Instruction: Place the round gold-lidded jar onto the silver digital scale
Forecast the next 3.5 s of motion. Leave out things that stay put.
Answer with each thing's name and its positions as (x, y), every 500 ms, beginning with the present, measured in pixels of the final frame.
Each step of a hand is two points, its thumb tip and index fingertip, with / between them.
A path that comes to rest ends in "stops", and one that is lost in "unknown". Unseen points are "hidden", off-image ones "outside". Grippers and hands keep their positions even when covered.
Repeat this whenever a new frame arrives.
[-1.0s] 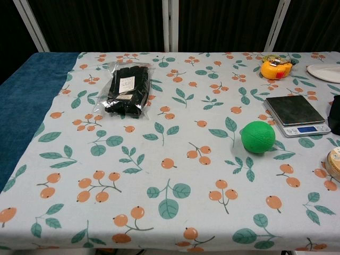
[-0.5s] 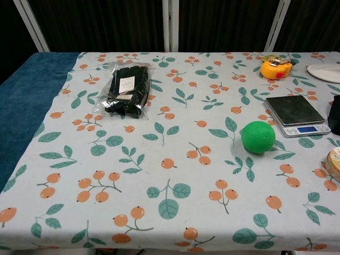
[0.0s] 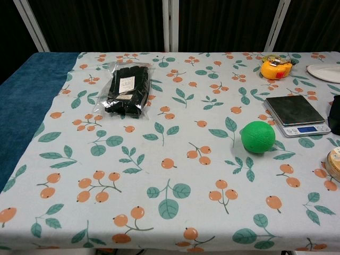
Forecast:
round gold-lidded jar: (338, 165) (338, 165) (338, 164) (335, 110) (309, 98) (304, 107) stops
robot hand: outside outside (339, 178)/(321, 154) (339, 128)/(315, 99) (317, 118)/(287, 90) (304, 121)/(281, 92) (306, 120)/(280, 75) outside

